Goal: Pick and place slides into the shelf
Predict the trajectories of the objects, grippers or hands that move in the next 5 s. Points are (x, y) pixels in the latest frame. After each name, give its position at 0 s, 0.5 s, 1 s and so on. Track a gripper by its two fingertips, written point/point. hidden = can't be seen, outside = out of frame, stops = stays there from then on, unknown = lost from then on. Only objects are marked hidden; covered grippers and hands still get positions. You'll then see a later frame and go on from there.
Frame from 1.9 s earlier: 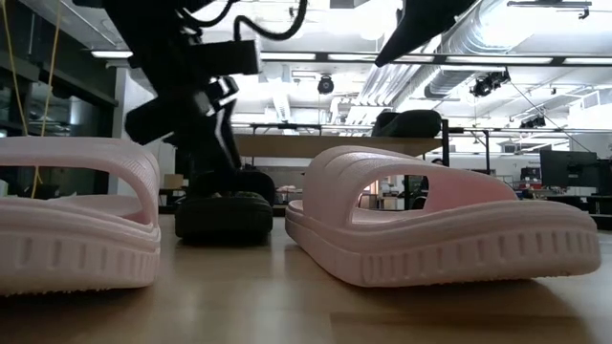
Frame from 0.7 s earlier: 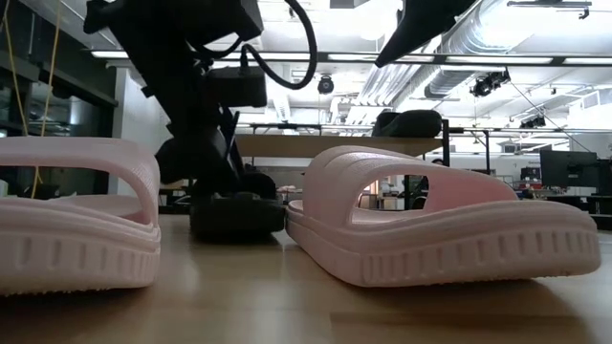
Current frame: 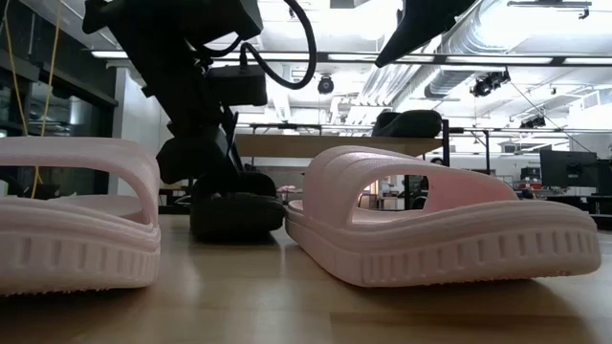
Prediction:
black slide sandal: (235, 207) (232, 204) (242, 167) (263, 108) (270, 59) (277, 25) (284, 17) (285, 15) (295, 13) (295, 13) (290, 13)
robot's left gripper: (246, 168)/(245, 175) (245, 171)/(245, 173) (259, 144)/(259, 145) (270, 99)/(270, 99) (274, 56)/(274, 56) (275, 18)/(275, 19) (282, 16)/(282, 16) (284, 11)/(285, 11) (296, 4)/(297, 4) (295, 5)/(296, 5) (290, 6)/(290, 6)
robot's right gripper: (379, 64)/(377, 66) (379, 64)/(377, 66) (379, 64)/(377, 66) (380, 65)/(378, 67) (382, 60)/(380, 59) (380, 34)/(379, 32) outside outside outside outside outside

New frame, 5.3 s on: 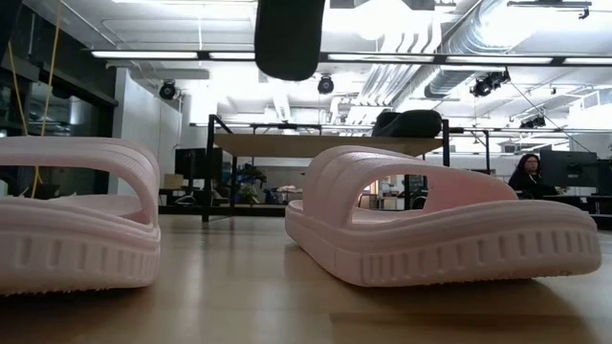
black slide sandal: (291, 11) (293, 11) (295, 11) (302, 14) (322, 24) (333, 41) (334, 55) (333, 70) (336, 68) (344, 58) (347, 71)
robot's left gripper: (293, 1)/(293, 1) (298, 0)/(298, 0) outside outside/(297, 0) outside outside outside stops
robot's right gripper: outside outside outside outside outside (335, 12)/(335, 9) (331, 32)/(330, 29) (332, 50)/(331, 48) (336, 42)/(335, 40) (352, 28)/(352, 26) (352, 41)/(352, 39)

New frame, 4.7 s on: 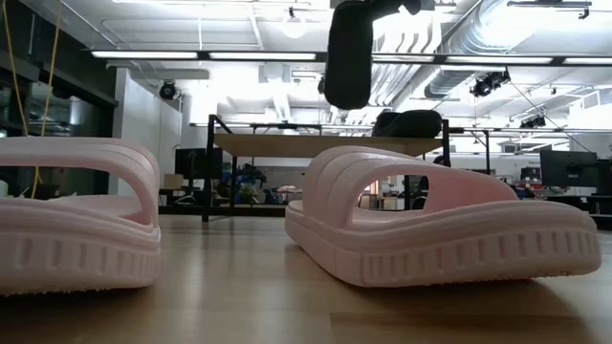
black slide sandal: (348, 55) (346, 81) (344, 95) (347, 98) (351, 102) (354, 106) (356, 109) (359, 111) (360, 114) (360, 117) (360, 121)
robot's right gripper: (356, 26)/(355, 25) (351, 56)/(351, 54) (350, 73)/(350, 71) (353, 86)/(352, 84) (357, 91)/(356, 89) (363, 98)/(361, 95) (364, 102)/(362, 98) (369, 109)/(367, 105) (374, 114)/(369, 108) (373, 112)/(366, 106) (384, 120)/(374, 113)

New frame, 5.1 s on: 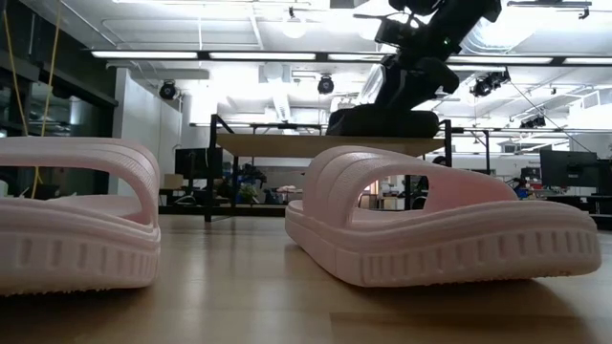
robot's right gripper: (384, 120)/(374, 113) (385, 117)/(373, 114) (386, 115)/(374, 114) (384, 117)/(373, 113) (381, 83)/(369, 83) (395, 56)/(375, 63) (413, 32)/(388, 49) (436, 53)/(399, 79) (441, 47)/(392, 85) (443, 96)/(391, 132) (446, 91)/(387, 134)

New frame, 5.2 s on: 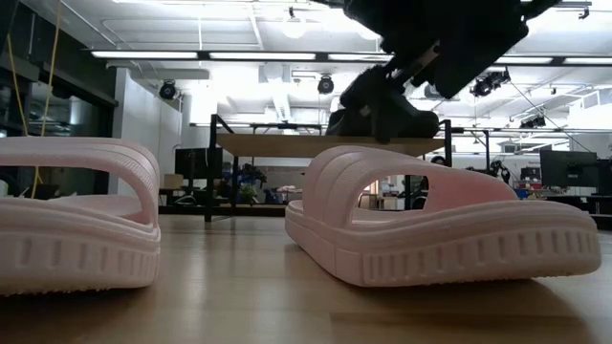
pink slide sandal: (433, 221) (433, 221) (446, 223) (458, 222) (438, 218) (394, 175) (365, 109) (350, 45) hidden hidden hidden
robot's right gripper: (441, 97)/(383, 139) (451, 133)/(386, 176) (452, 141)/(393, 179) (419, 158)/(416, 159) (400, 168)/(399, 169) (388, 135)/(388, 135) (383, 44)/(383, 44) (373, 18)/(373, 18) outside outside outside

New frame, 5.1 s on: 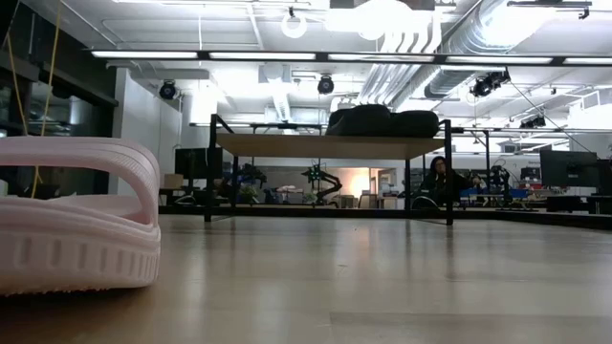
pink slide sandal: hidden hidden hidden hidden (375, 1) (368, 3) (359, 4) (340, 6) (321, 11) (310, 14) (303, 21)
robot's left gripper: outside outside outside outside outside outside outside outside outside outside (293, 0)/(293, 3)
robot's right gripper: outside outside outside outside outside outside outside (385, 6)/(387, 13) (401, 17)/(404, 22) (401, 12)/(403, 16) (403, 13)/(405, 17)

